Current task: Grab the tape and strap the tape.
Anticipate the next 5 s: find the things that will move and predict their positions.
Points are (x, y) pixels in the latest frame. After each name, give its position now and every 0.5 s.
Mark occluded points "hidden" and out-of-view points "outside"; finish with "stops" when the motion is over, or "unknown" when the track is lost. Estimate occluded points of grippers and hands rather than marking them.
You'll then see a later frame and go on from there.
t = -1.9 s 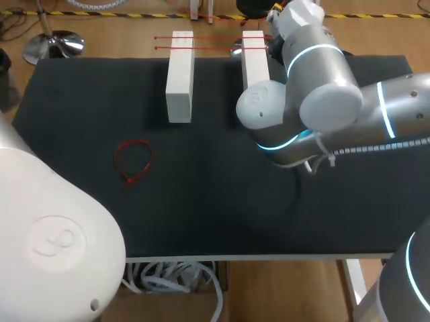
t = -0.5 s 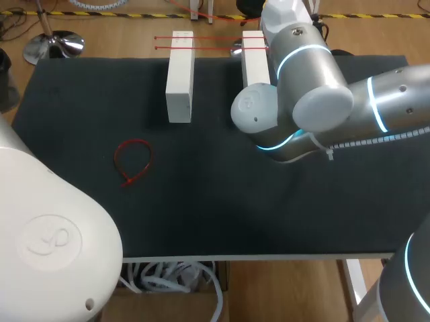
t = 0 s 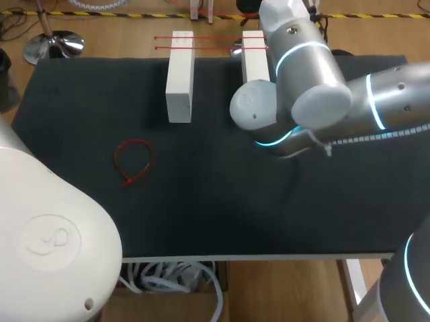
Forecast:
red zip tie: (211, 12) (204, 8) (194, 9) (187, 8) (183, 7) hidden hidden hidden hidden (184, 4) (184, 4)

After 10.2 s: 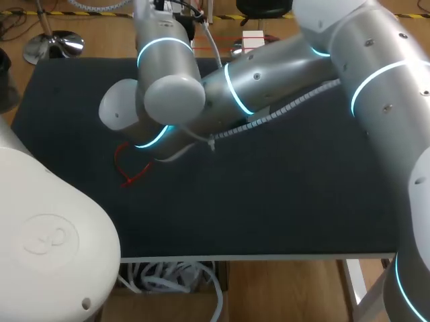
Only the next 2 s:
red zip tie: (182, 11) (180, 11) (178, 10) (177, 10) (161, 16)

